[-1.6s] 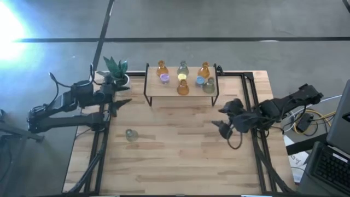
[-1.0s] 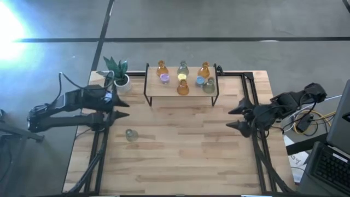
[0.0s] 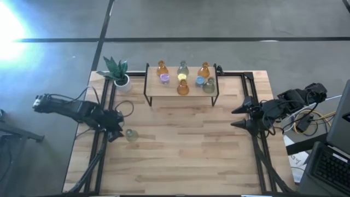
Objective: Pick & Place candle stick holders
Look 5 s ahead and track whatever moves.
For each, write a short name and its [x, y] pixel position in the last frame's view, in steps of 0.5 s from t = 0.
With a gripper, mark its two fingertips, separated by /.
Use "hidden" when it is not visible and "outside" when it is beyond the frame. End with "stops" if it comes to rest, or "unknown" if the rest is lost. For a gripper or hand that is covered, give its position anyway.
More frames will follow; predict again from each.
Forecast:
green glass candle holder: [131, 135] [137, 134] [143, 133] [147, 132] [147, 132] [149, 126] [152, 110] [156, 94] [159, 88] stops
robot's left gripper: [123, 130]/[124, 135] [130, 132]/[131, 137] [142, 129]/[143, 134] [146, 127]/[146, 135] [149, 125]/[149, 134] [153, 128]/[153, 134] [159, 123]/[160, 127] [158, 81]/[161, 84] [162, 77]/[165, 80] stops

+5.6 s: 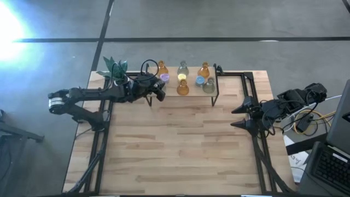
robot's left gripper: [161, 77]/[165, 81] [160, 76]/[167, 82] [159, 73]/[167, 81] [150, 60]/[157, 70] [146, 72]/[145, 84] [130, 92]/[126, 107] [127, 110]/[124, 124] [136, 117]/[133, 130] [138, 111]/[137, 123] stops

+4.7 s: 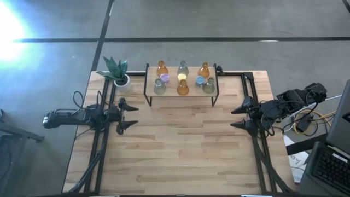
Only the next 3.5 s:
robot's right gripper: [231, 125]/[232, 114] [230, 124]/[230, 113] [220, 131]/[216, 115] [223, 125]/[220, 110] stops

